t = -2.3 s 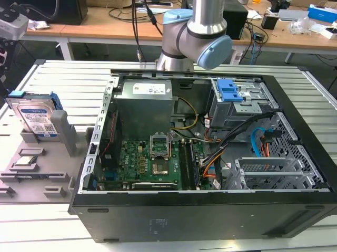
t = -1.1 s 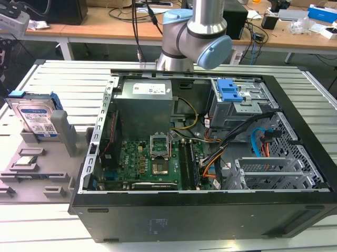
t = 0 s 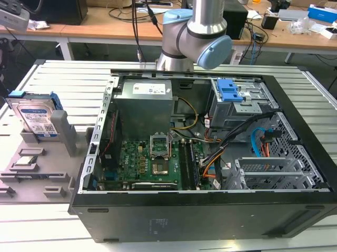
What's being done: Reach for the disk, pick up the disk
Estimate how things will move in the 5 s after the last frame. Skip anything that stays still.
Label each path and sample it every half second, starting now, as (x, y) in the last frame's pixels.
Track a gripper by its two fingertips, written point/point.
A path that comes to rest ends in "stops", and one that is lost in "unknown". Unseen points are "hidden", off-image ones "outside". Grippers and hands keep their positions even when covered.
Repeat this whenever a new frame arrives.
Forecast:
black robot gripper: (2, 99)/(7, 93) (1, 98)/(7, 90) (0, 96)/(7, 81) (0, 94)/(8, 77) (2, 95)/(11, 79) (4, 96)/(15, 81) (5, 97)/(18, 83) (7, 98)/(22, 85) (9, 100)/(24, 86) (10, 102)/(24, 88) (11, 103)/(25, 90)

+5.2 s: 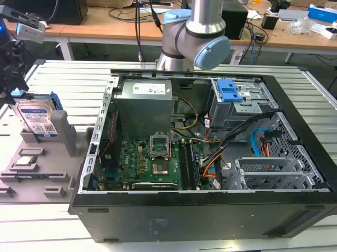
black robot gripper: (11, 104)/(26, 90) (12, 105)/(26, 91) (13, 106)/(27, 92) (14, 108)/(28, 93) (16, 109)/(29, 95) (17, 111)/(30, 96) (19, 113)/(31, 98) (21, 115)/(32, 100) stops

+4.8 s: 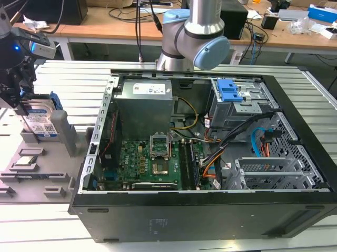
hard disk in blue caddy: (37, 117) (38, 116) (38, 115) (38, 115) (38, 115) (38, 115) (37, 112) (37, 111) (36, 108) (35, 106) (34, 103)
black robot gripper: (23, 115)/(33, 100) (24, 114)/(32, 102) (26, 113)/(29, 106) (26, 113)/(29, 106) (26, 113)/(29, 106) (25, 112)/(29, 105) (24, 110)/(28, 102) (23, 107)/(27, 100) (21, 105)/(25, 97) (19, 102)/(24, 94) (18, 99)/(22, 91)

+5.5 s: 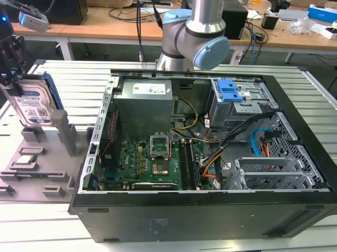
hard disk in blue caddy: (33, 101) (32, 98) (31, 94) (30, 90) (28, 86) (28, 83) (26, 79) (25, 74) (23, 69) (21, 65) (19, 60)
black robot gripper: (16, 96)/(20, 88) (14, 92)/(18, 85) (12, 89)/(16, 81) (9, 84)/(13, 77) (6, 80)/(11, 72) (5, 77)/(9, 69) (3, 72)/(7, 65) (1, 67)/(5, 60) (0, 64)/(3, 56) outside outside

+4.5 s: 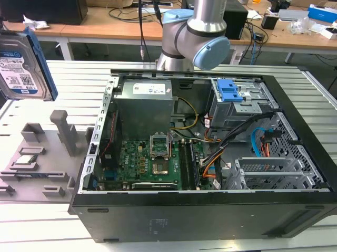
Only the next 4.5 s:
hard disk in blue caddy: (21, 65) (19, 60) (18, 56) (17, 51) (16, 47) (15, 43) (14, 40) (14, 38) (13, 35) (13, 33)

